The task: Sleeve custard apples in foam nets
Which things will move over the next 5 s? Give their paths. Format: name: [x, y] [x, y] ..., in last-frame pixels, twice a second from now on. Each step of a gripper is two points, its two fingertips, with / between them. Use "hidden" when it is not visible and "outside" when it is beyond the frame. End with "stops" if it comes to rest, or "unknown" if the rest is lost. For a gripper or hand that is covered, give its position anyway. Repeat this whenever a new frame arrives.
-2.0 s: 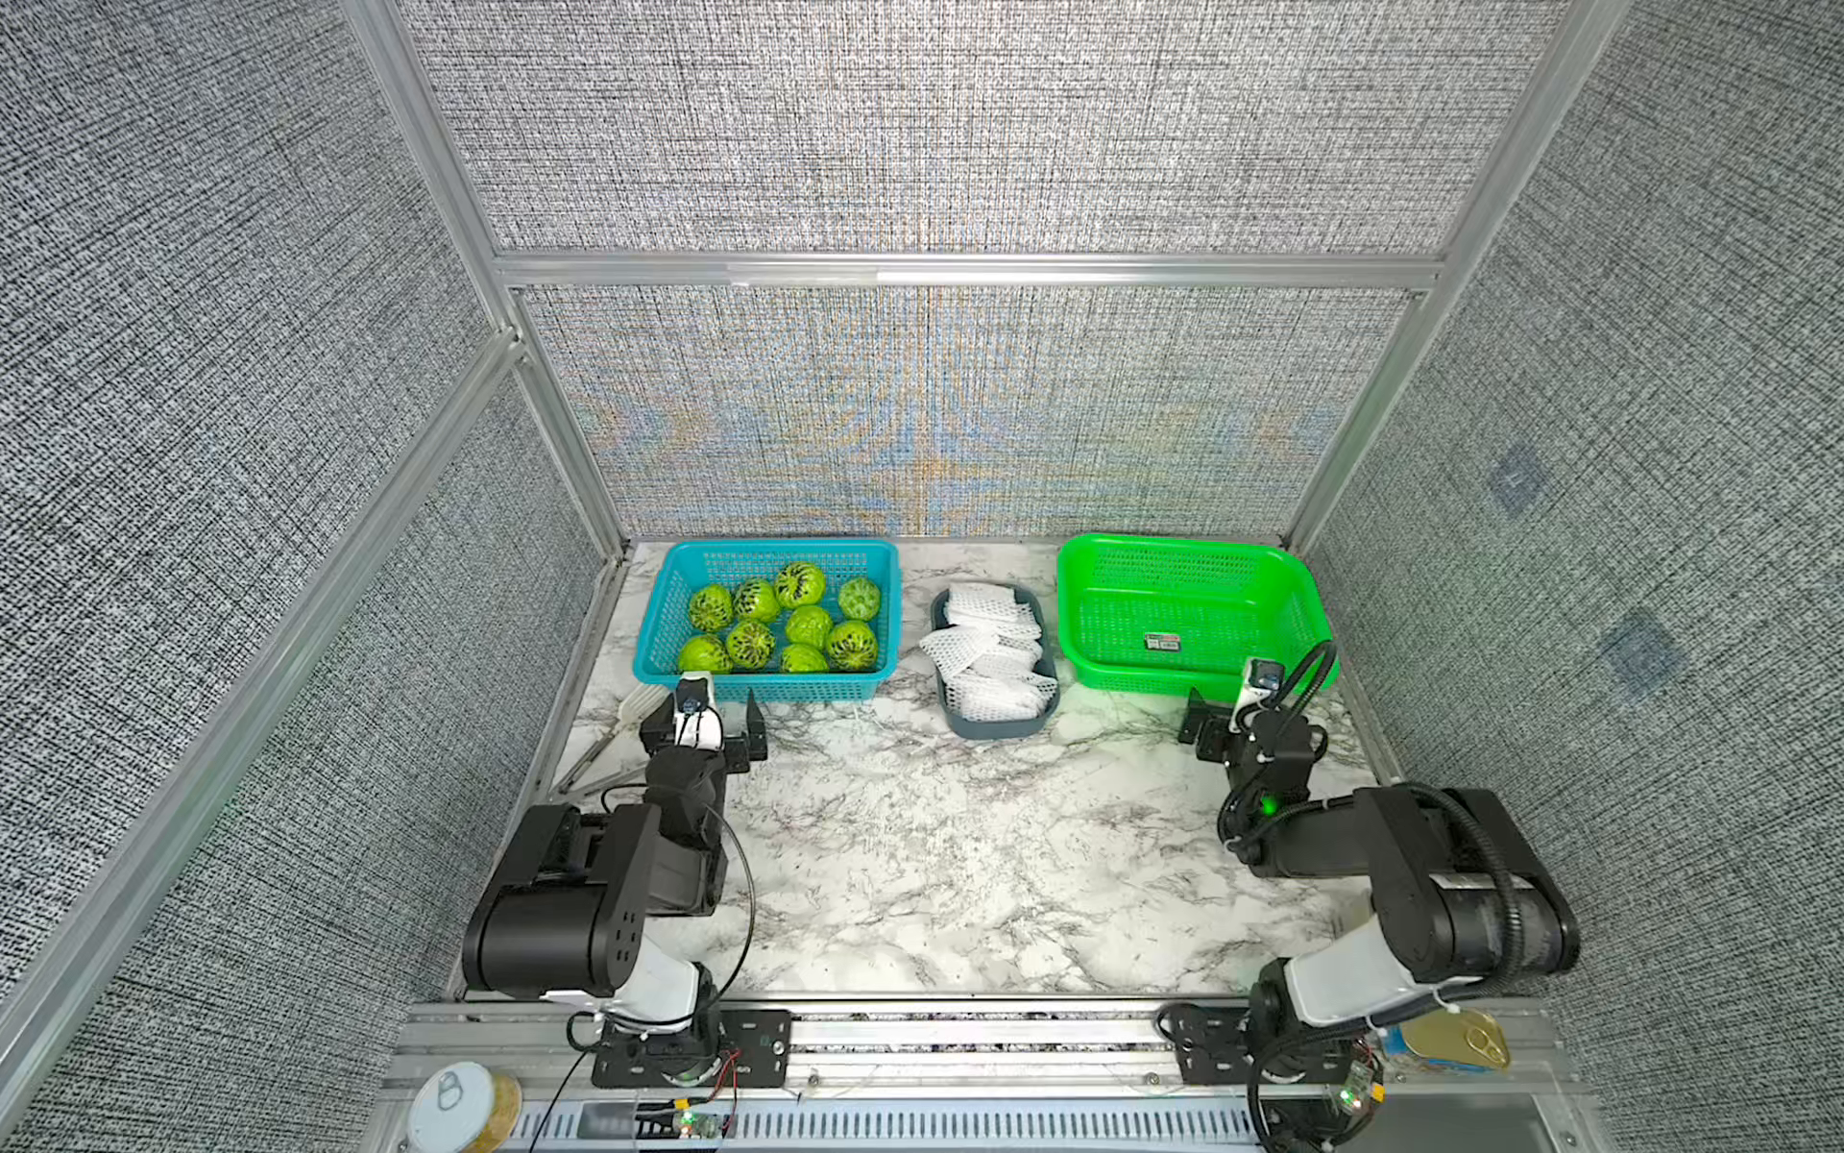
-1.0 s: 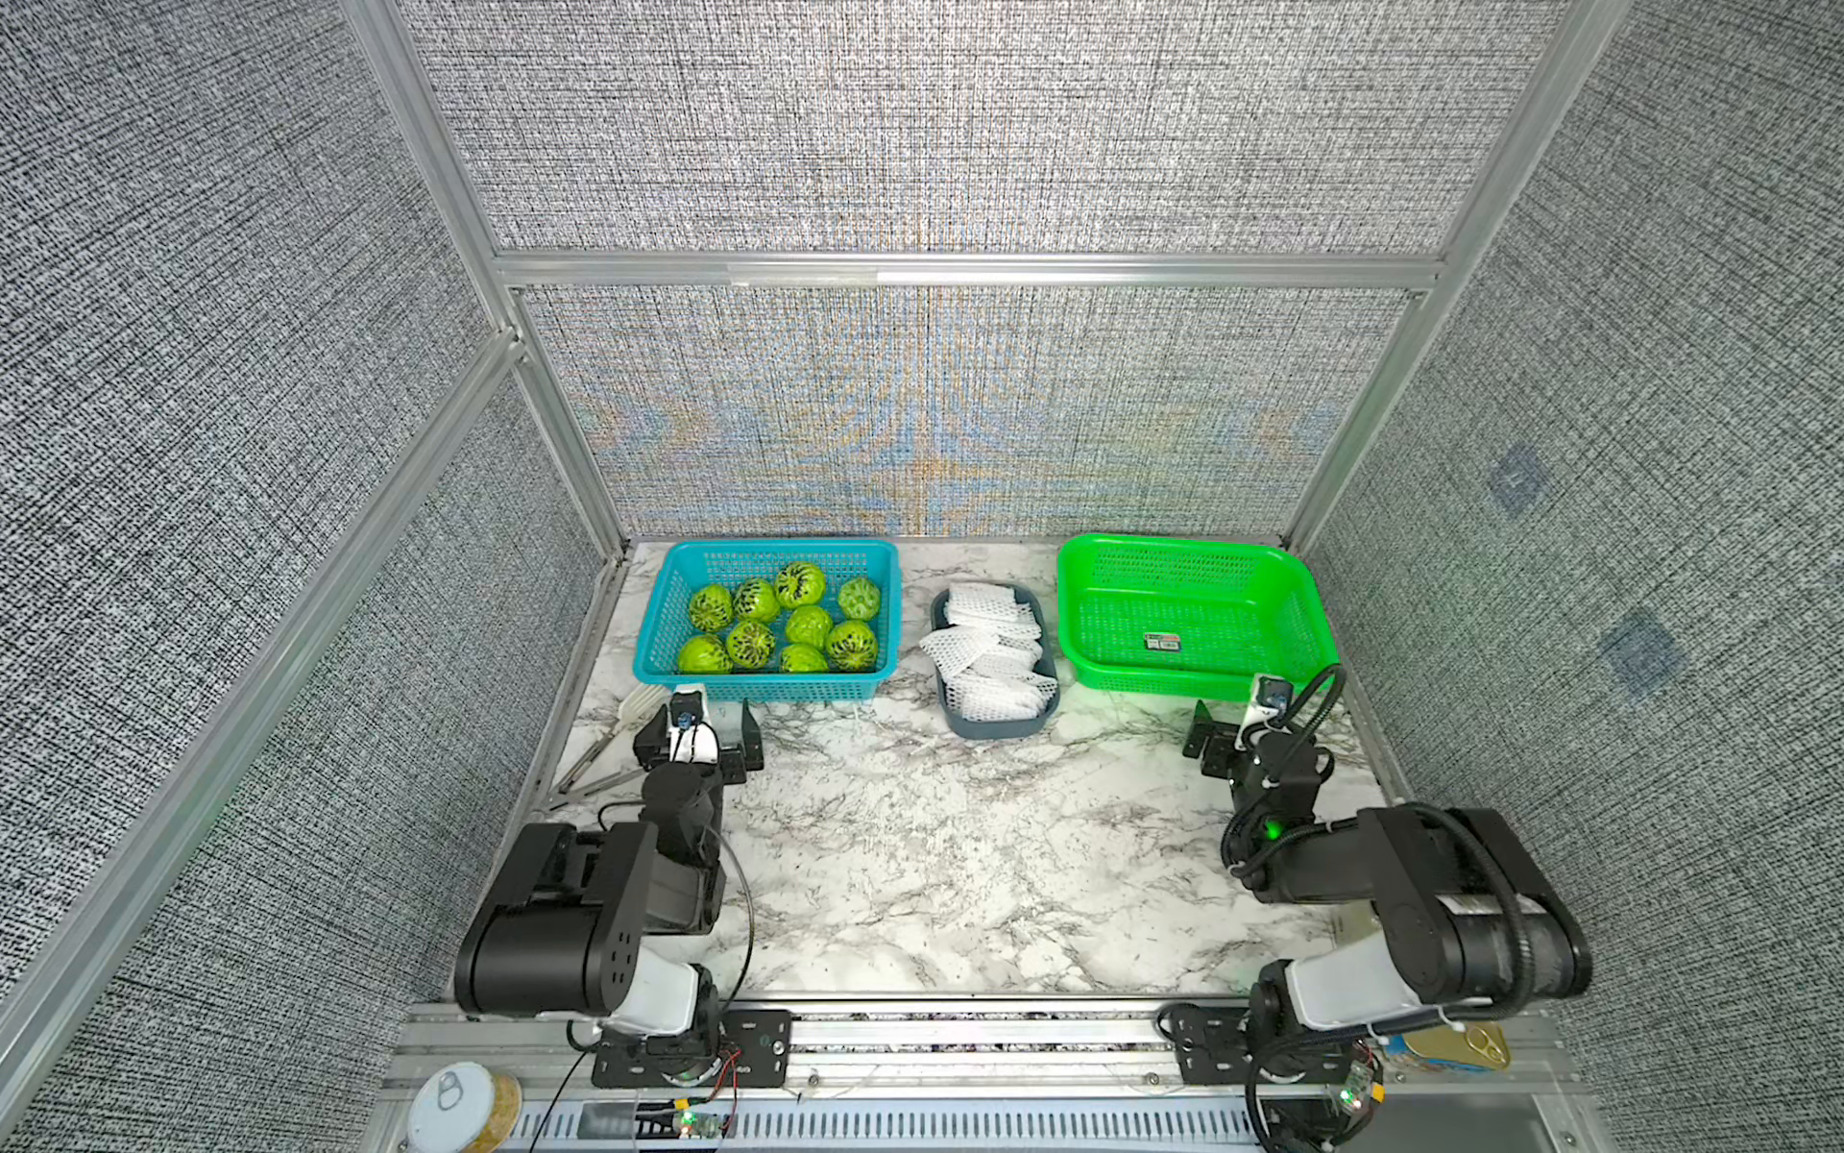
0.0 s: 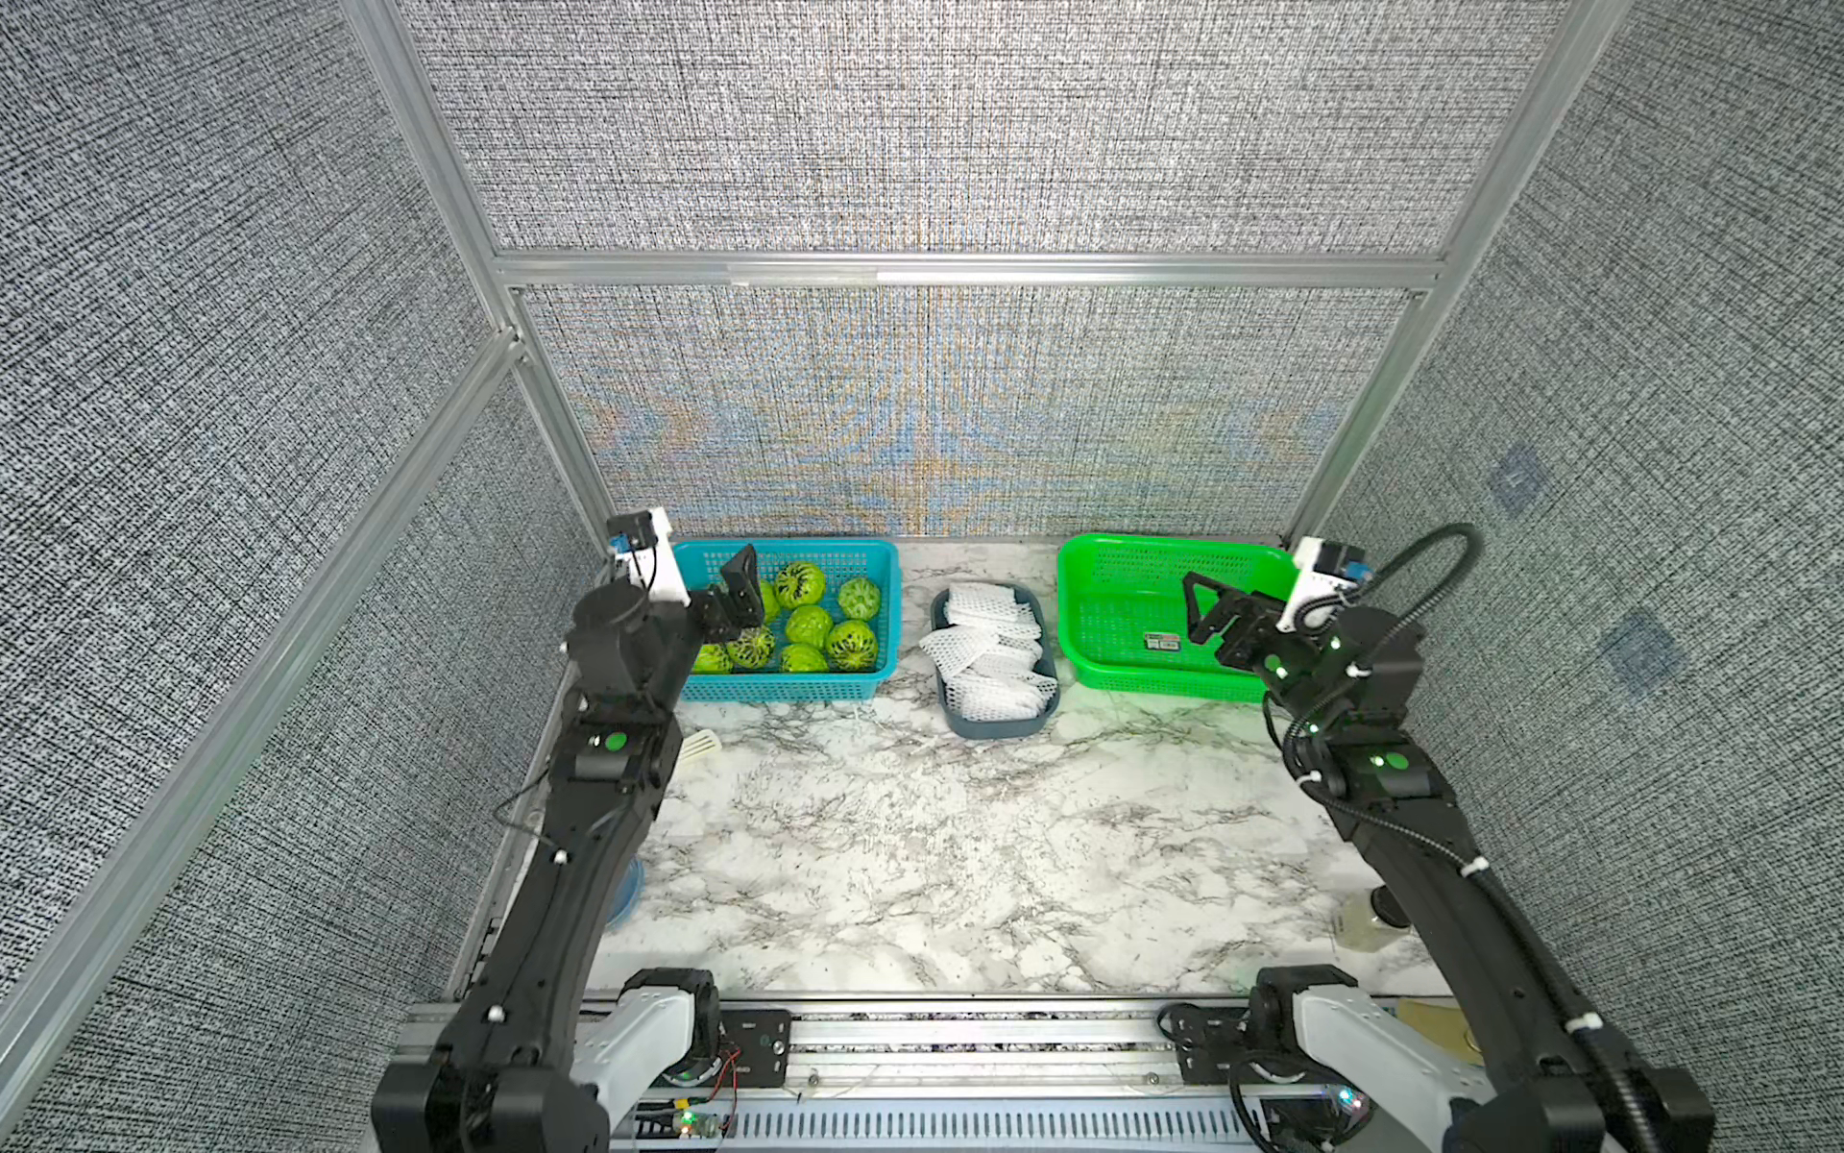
green custard apple: [798, 585] [798, 585] [798, 585] [798, 585] [798, 585] hidden [890, 536] [921, 550] [959, 566] [987, 578] [995, 577]
robot's left gripper: [671, 561]/[748, 552] [713, 567]/[776, 550] [760, 562]/[823, 553] [771, 583]/[830, 579] [779, 588]/[824, 586] [772, 553]/[819, 548] [848, 532]/[885, 535] [915, 545]/[942, 580] [954, 551]/[974, 598] [976, 554]/[995, 603] [981, 550]/[1003, 599]
robot's right gripper: [1191, 577]/[1251, 595] [1062, 637]/[1126, 627] [1045, 658]/[1106, 650] [1041, 660]/[1101, 651] [1041, 659]/[1103, 651] [1045, 635]/[1108, 627] [1127, 553]/[1163, 572] [1088, 573]/[1084, 616] [1040, 563]/[1020, 608] [1018, 558]/[1001, 600] [1003, 555]/[989, 593]

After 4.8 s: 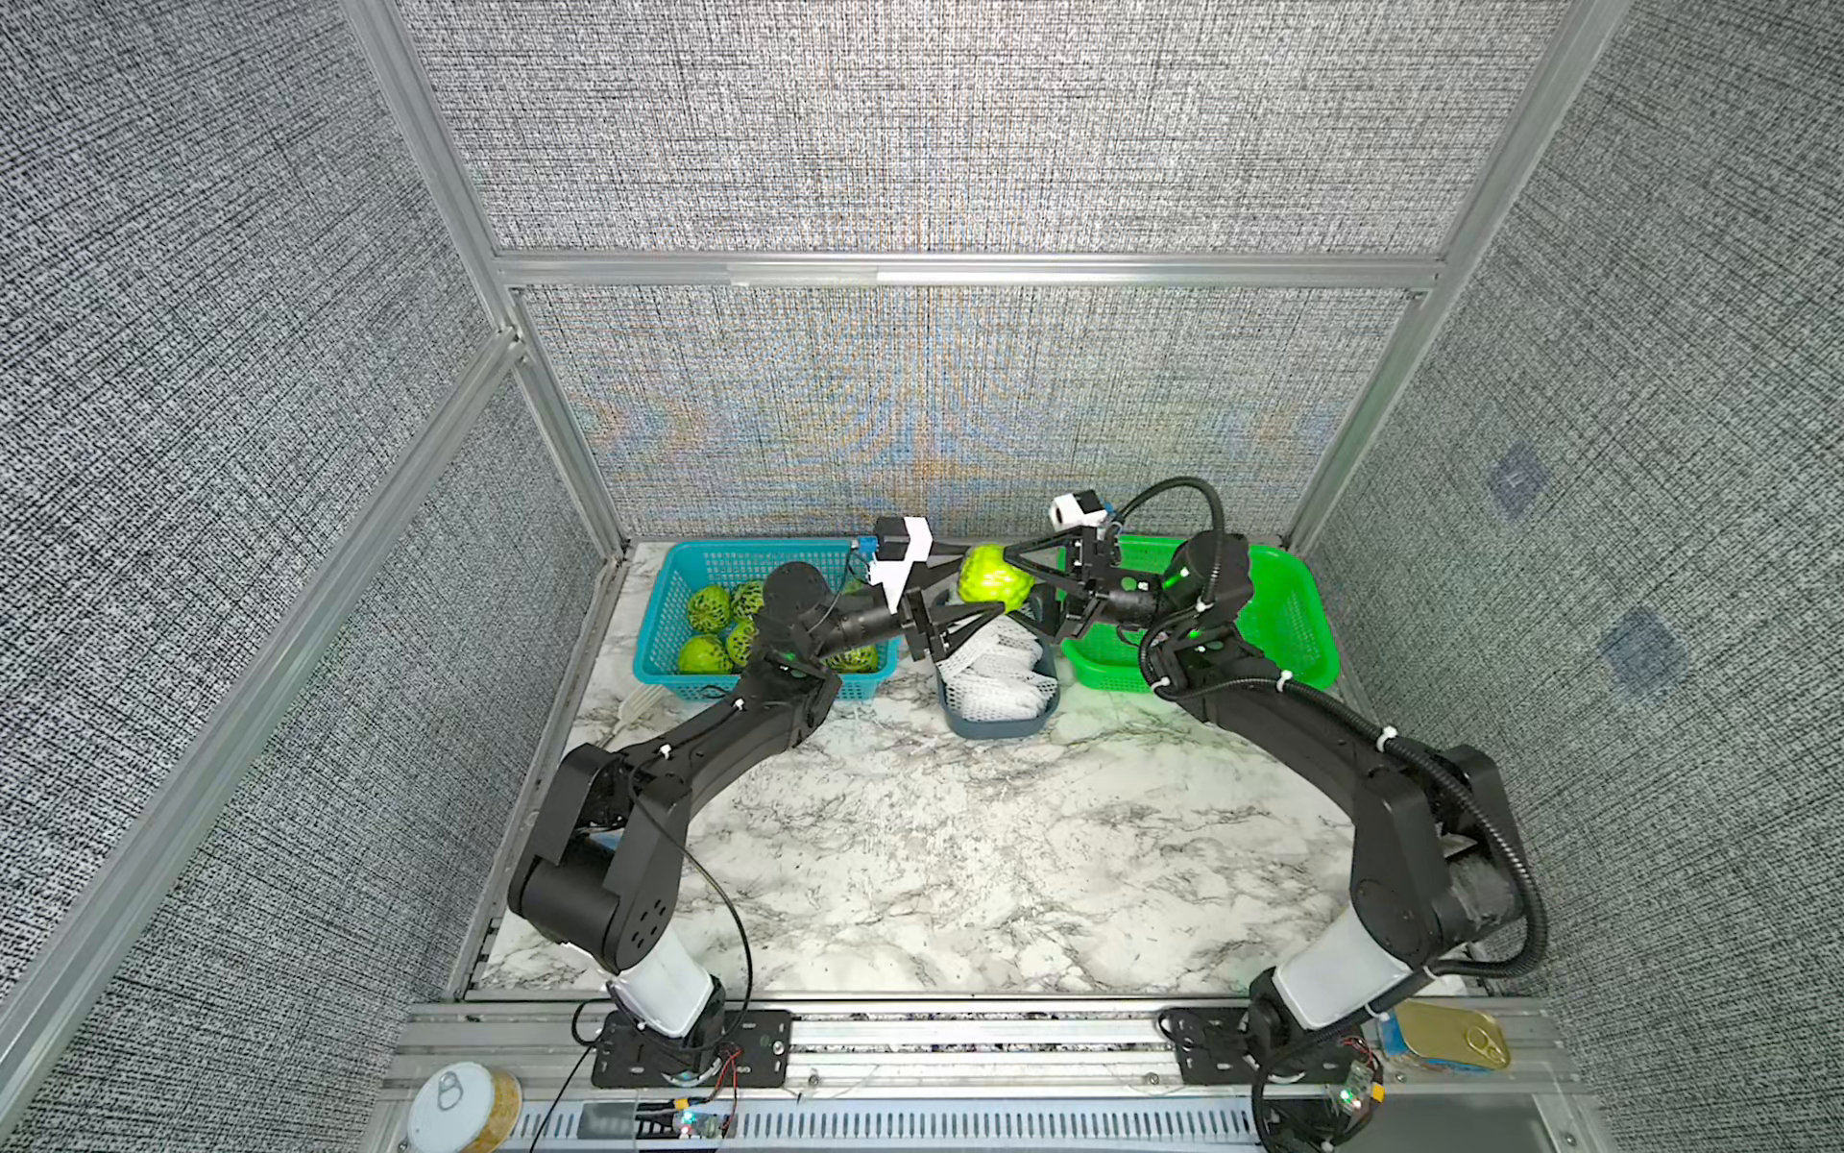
green custard apple: [994, 579] [997, 574] [1000, 574] [1012, 588] [1006, 724] [1012, 847] [1012, 868] [1003, 869] stops
robot's left gripper: [981, 553]/[1001, 603] [985, 549]/[1008, 600] [986, 550]/[1010, 602] [942, 570]/[986, 641] [830, 610]/[896, 682] [812, 652]/[877, 726] [817, 657]/[880, 732] [821, 657]/[883, 733] [819, 658]/[882, 735] [821, 661]/[883, 738] [815, 640]/[883, 713]
robot's right gripper: [1006, 554]/[989, 596] [1001, 555]/[987, 592] [998, 556]/[989, 589] [1008, 548]/[1021, 567] [982, 724]/[1030, 709] [994, 877]/[1037, 839] [987, 889]/[1030, 848] [970, 888]/[1016, 842] [962, 887]/[1010, 840] [963, 881]/[1013, 832] [951, 834]/[1006, 785]

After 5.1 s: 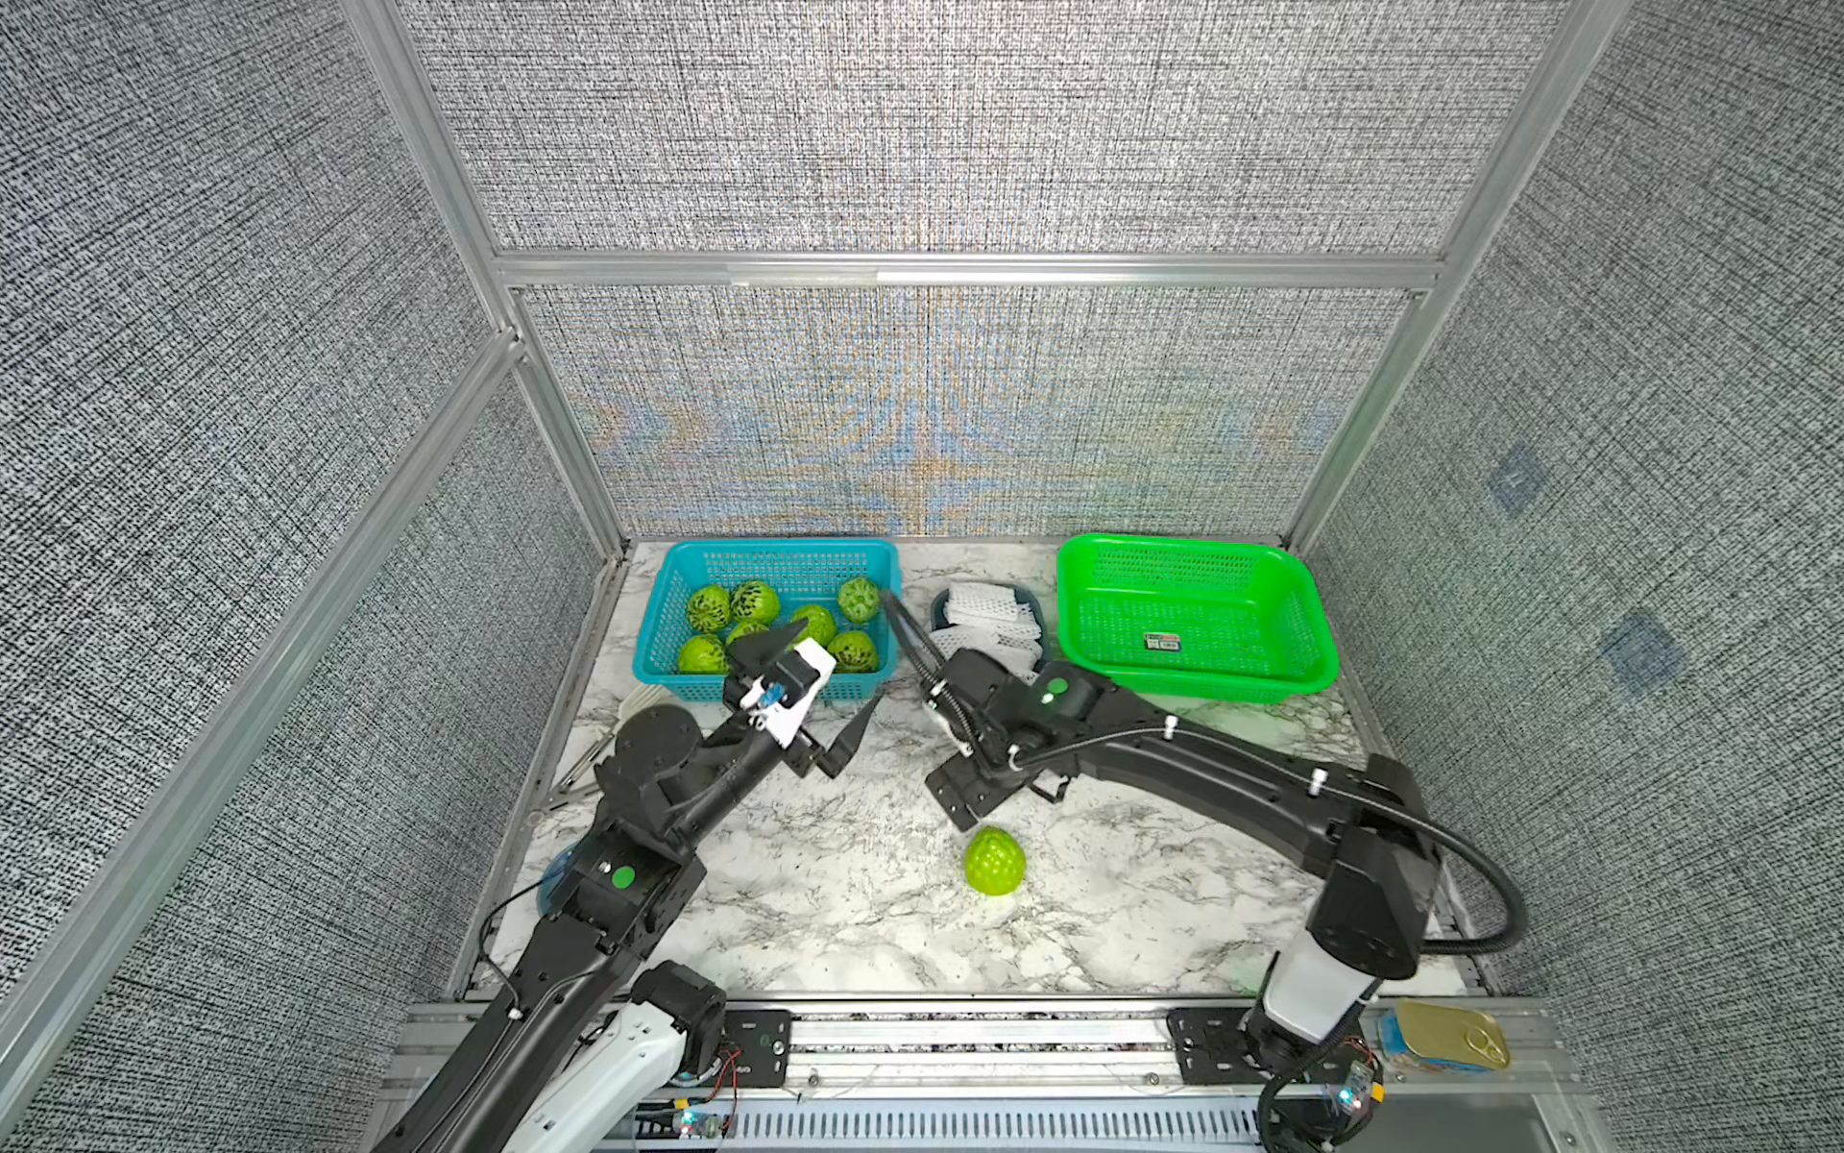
white foam net: [982, 605] [982, 605] [982, 605] [982, 605] [982, 605] [982, 605] [976, 603] [972, 596] [980, 578] [997, 559] [1011, 562]
robot's left gripper: [808, 623]/[880, 690] [826, 593]/[896, 621] [835, 603]/[899, 620] [829, 608]/[887, 621] [837, 606]/[892, 618] [843, 607]/[897, 619] stops
robot's right gripper: [949, 806]/[1007, 760] [1027, 656]/[1086, 648] [975, 612]/[1024, 608] [974, 596]/[1022, 601] [976, 594]/[1023, 602] [973, 593]/[1017, 604] [974, 590]/[1002, 598] [984, 586]/[994, 588] [996, 564]/[997, 564] [1015, 545]/[1016, 545] [1031, 547]/[1033, 547]

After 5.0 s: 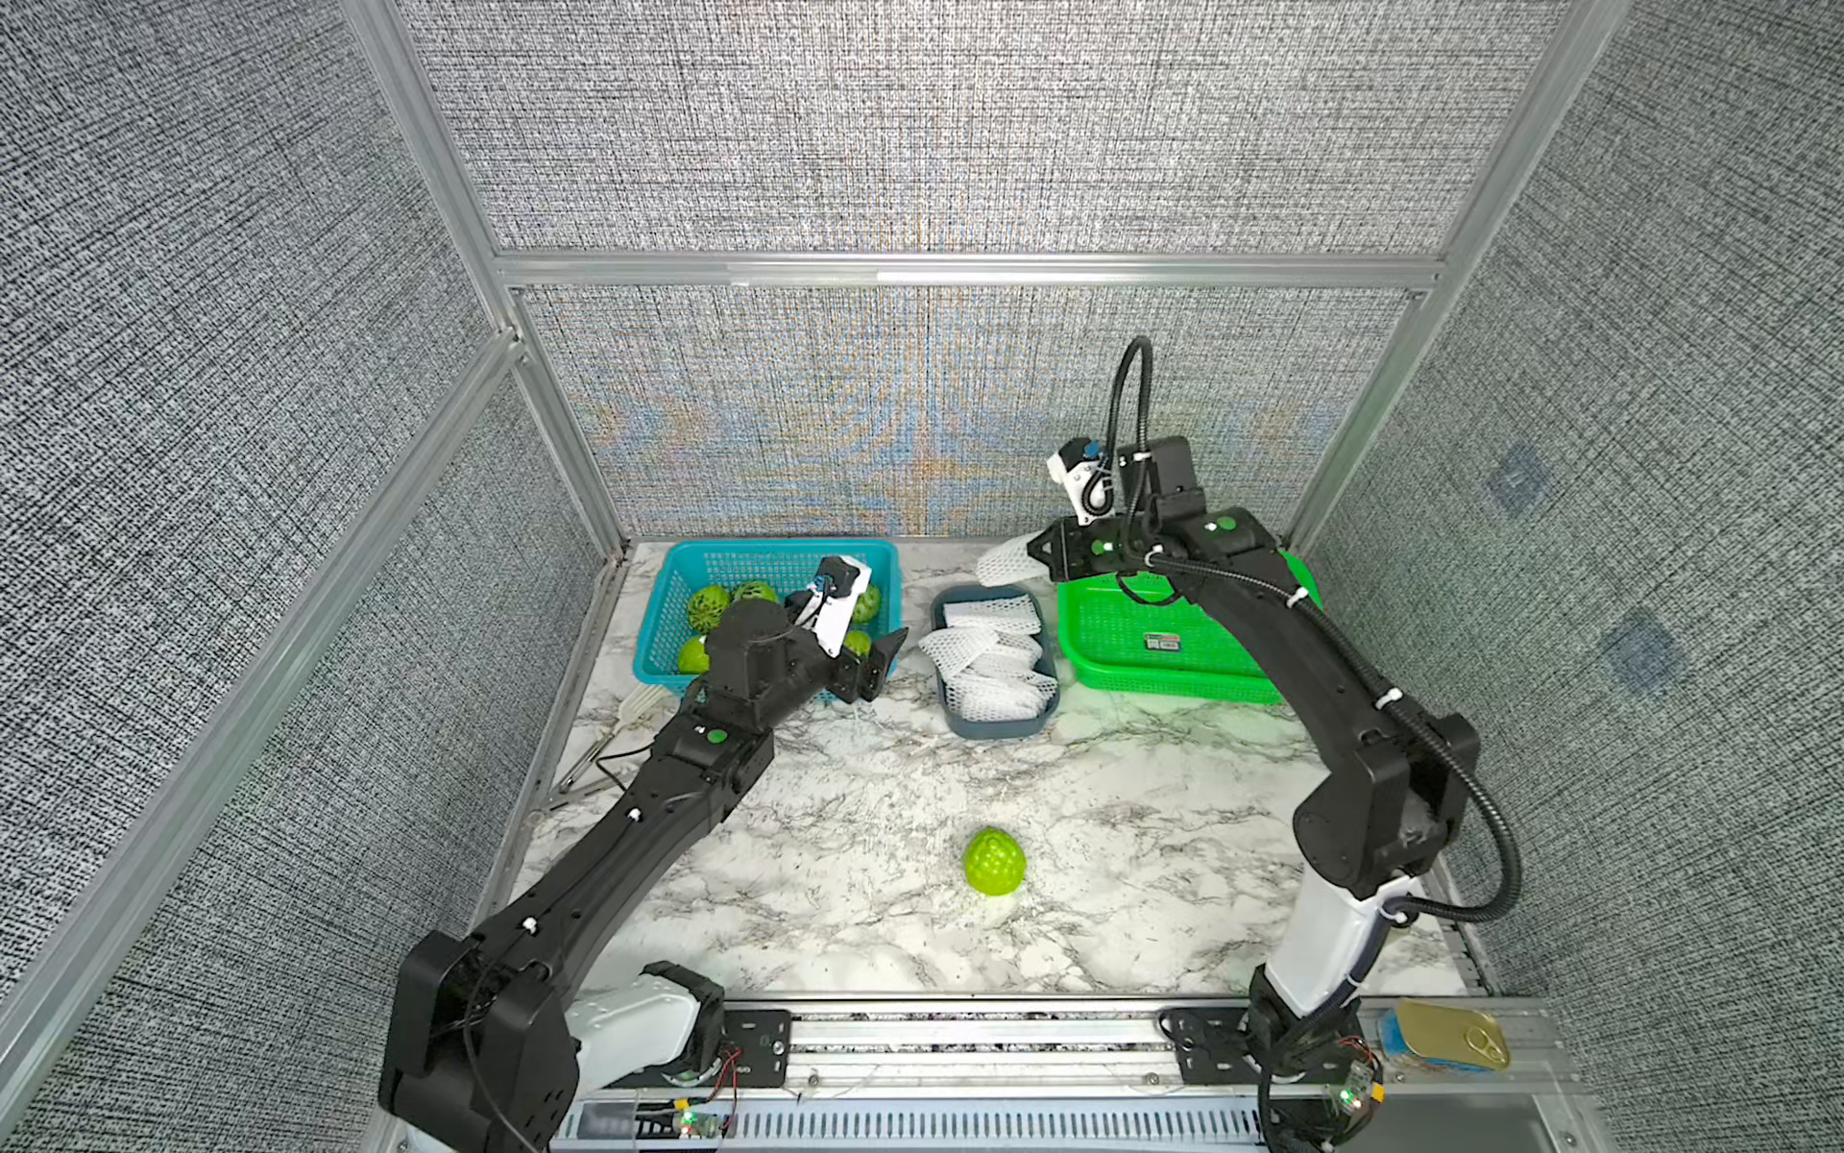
white foam net: [1011, 562] [1002, 621] [985, 663] [985, 678] [985, 686] [985, 689] [983, 686] [978, 679] [979, 685] [986, 695] [976, 705]
robot's left gripper: [849, 596]/[904, 630] [866, 620]/[916, 665] [931, 643]/[958, 688] [954, 671]/[972, 706] [970, 676]/[984, 705] [979, 686]/[981, 691] [977, 686]/[978, 688] [975, 676]/[977, 678] [962, 696]/[963, 698] stops
robot's right gripper: [1031, 547]/[1033, 547] [1029, 601]/[1030, 600] [1003, 658]/[1005, 657] [1006, 669]/[1007, 668] [1000, 680]/[1001, 679] [996, 678]/[997, 677] [998, 669]/[999, 668] [1001, 658]/[1023, 642] [1053, 694]/[1074, 674] [1027, 753]/[1036, 718] [1014, 716]/[1030, 689]

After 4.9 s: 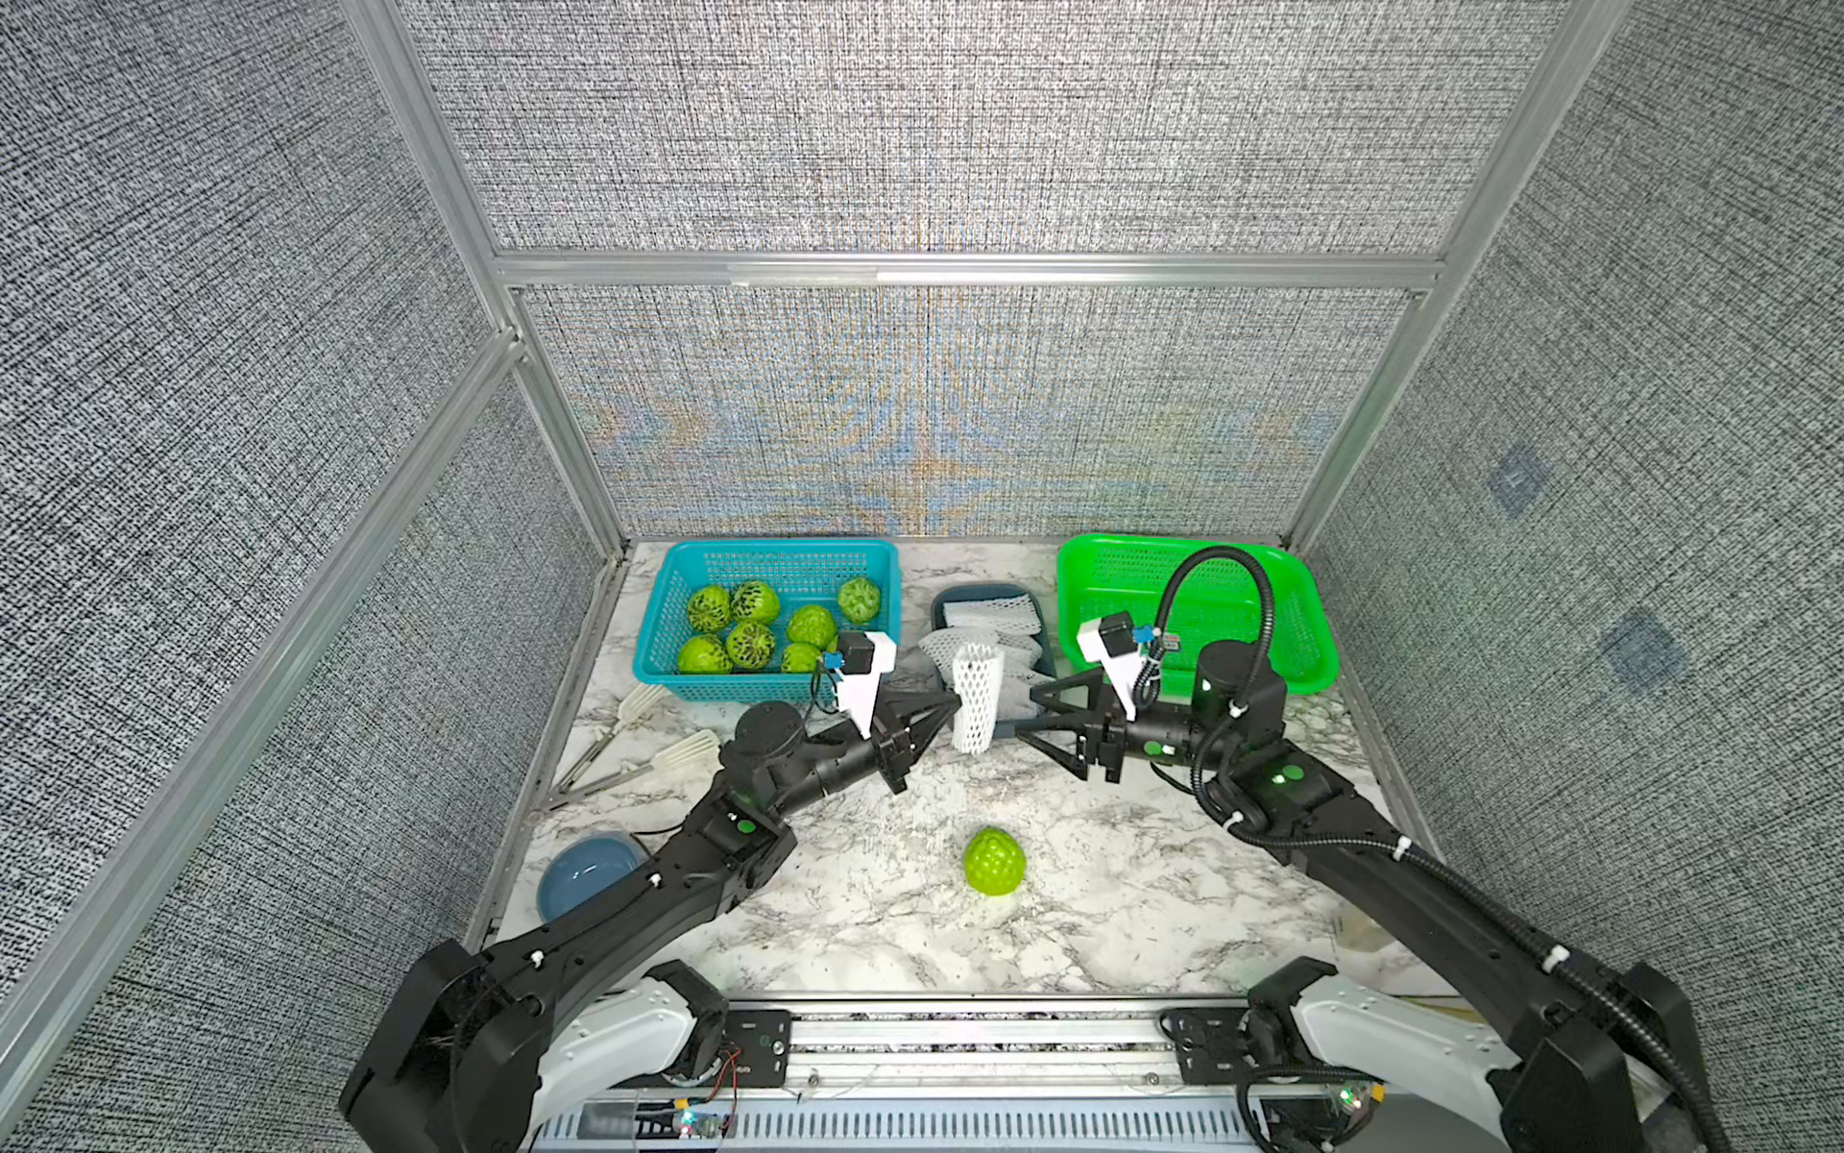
white foam net: [977, 698] [972, 734] [978, 750] [984, 771] [993, 779] [1000, 795] [1002, 802] [994, 810] [995, 807] [1001, 801] [998, 819]
robot's left gripper: [957, 698]/[959, 699] [956, 737]/[957, 738] [964, 750]/[965, 751] [970, 781]/[971, 782] [984, 791]/[985, 792] [987, 805]/[988, 806] [990, 809]/[991, 811] [1000, 777]/[1001, 779] [979, 827]/[980, 828] [988, 807]/[989, 809] [993, 839]/[995, 841]
robot's right gripper: [1017, 728]/[1030, 695] [1017, 725]/[1037, 708] [1021, 752]/[1043, 735] [1022, 730]/[1047, 714] [1020, 741]/[1045, 729] [1028, 734]/[1055, 723] [1021, 744]/[1048, 733] [1043, 689]/[1069, 679] [1052, 725]/[1081, 713] [1056, 752]/[1083, 741] [1061, 763]/[1088, 753]

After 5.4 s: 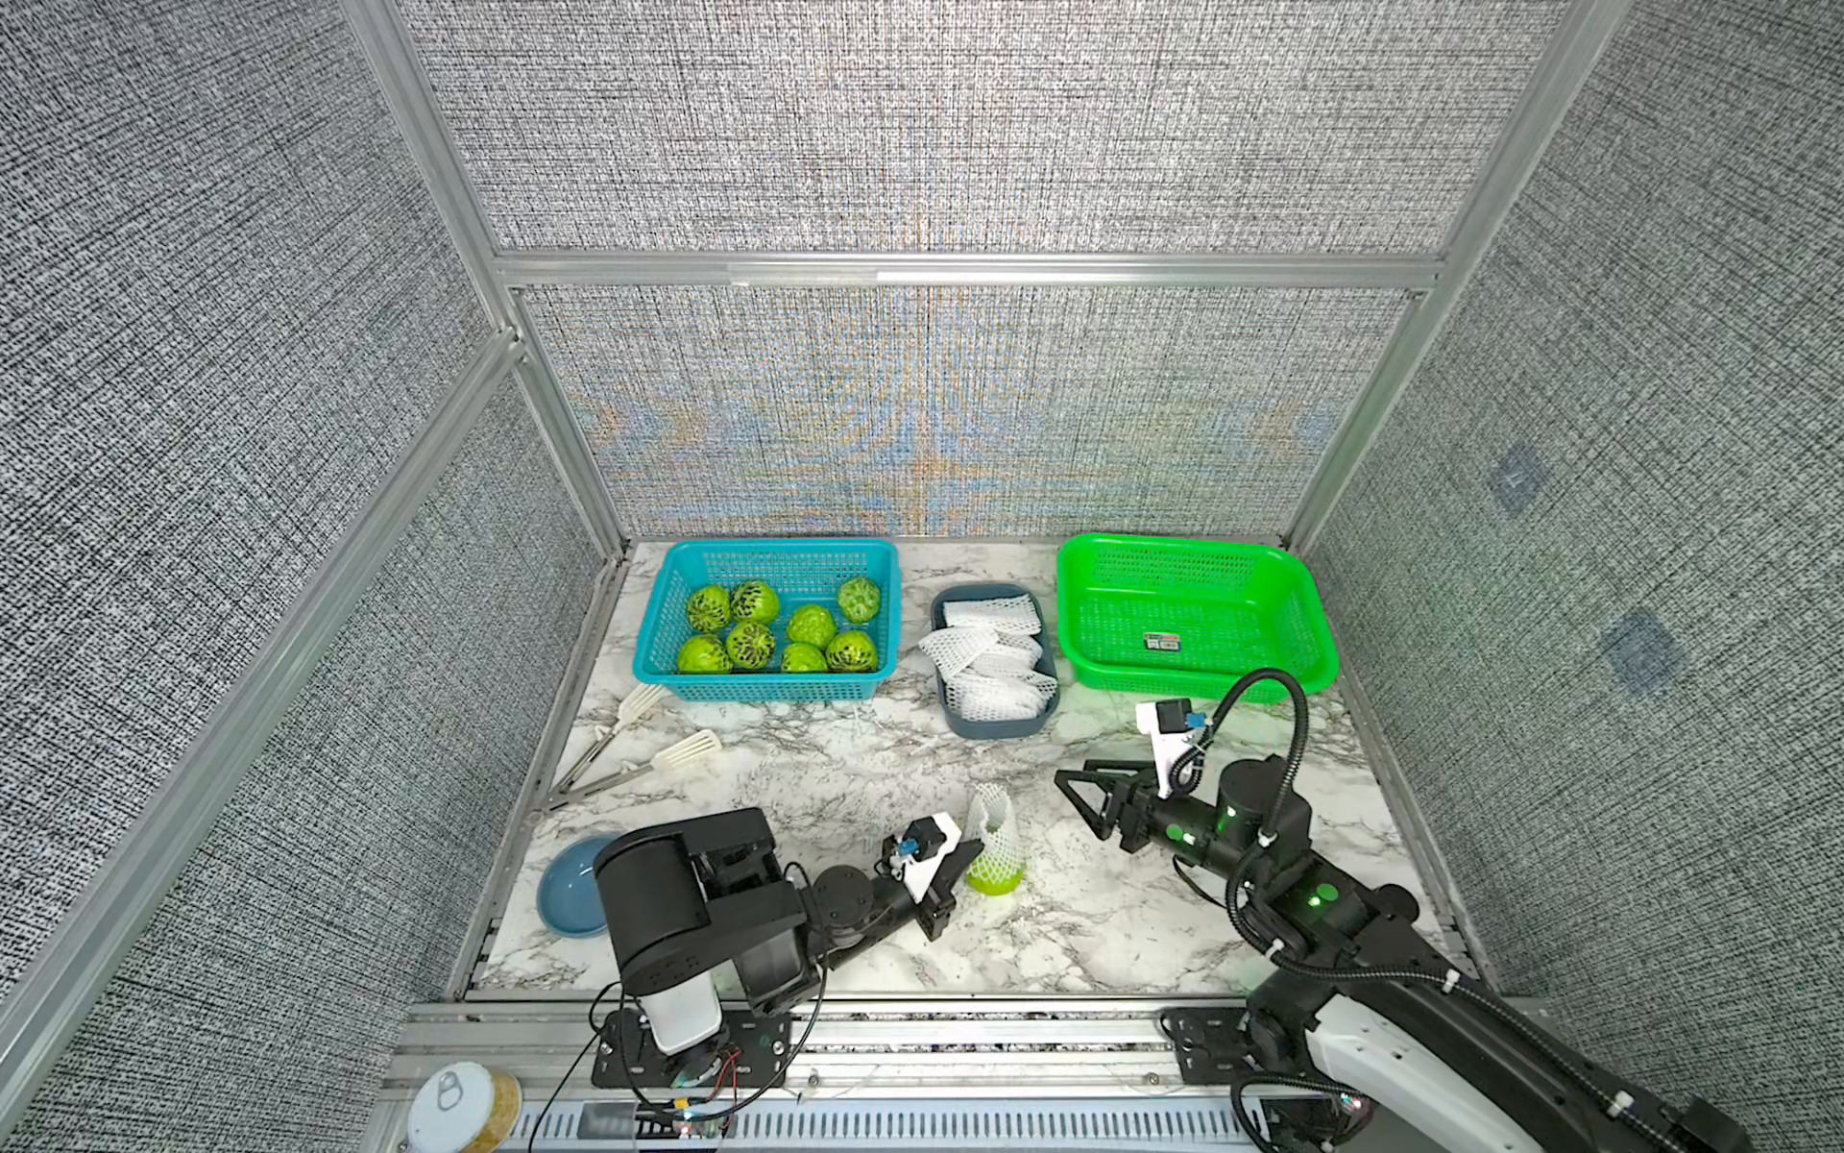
green custard apple: [994, 862] [994, 862] [994, 862] [994, 862] [993, 863] [985, 871] [972, 880] stops
white foam net: [994, 833] [994, 843] [994, 851] [992, 853] [989, 853] [993, 856] [991, 858] [979, 854] [975, 855] stops
robot's left gripper: [980, 845]/[981, 847] [982, 859]/[983, 860] [979, 860]/[980, 861] [978, 860]/[980, 861] [979, 860]/[980, 861] [979, 858]/[980, 860] [979, 860]/[980, 861] [961, 854]/[963, 856] [955, 859]/[956, 860] [956, 873]/[957, 875] [946, 873]/[948, 874]
robot's right gripper: [1057, 776]/[1083, 766] [1051, 799]/[1079, 801] [1026, 808]/[1050, 818] [1006, 827]/[1027, 836] [1003, 839]/[1015, 844] [1008, 835]/[1010, 836] [1015, 842]/[1017, 843] [996, 843]/[997, 843] [994, 847]/[996, 848] stops

